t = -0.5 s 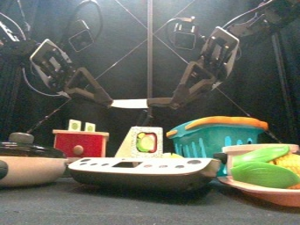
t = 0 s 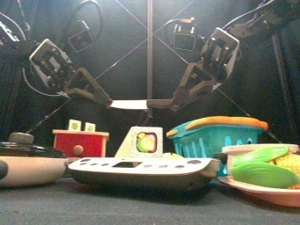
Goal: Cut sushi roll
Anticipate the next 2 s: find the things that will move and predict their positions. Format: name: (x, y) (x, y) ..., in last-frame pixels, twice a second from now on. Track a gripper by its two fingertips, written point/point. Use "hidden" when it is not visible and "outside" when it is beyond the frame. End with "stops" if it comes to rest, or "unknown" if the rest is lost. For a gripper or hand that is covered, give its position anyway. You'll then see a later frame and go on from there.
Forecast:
toy knife with white blade and dark handle: (142, 104) (142, 117) (152, 124) (156, 133) (158, 139)
left gripper: (112, 102)/(109, 107) (108, 115)/(105, 120) (119, 122)/(116, 126) (122, 132)/(119, 137) (125, 140)/(122, 145)
right gripper: (171, 103)/(175, 109) (177, 116)/(181, 122) (185, 123)/(187, 129) (188, 131)/(191, 137) (191, 137)/(194, 143)

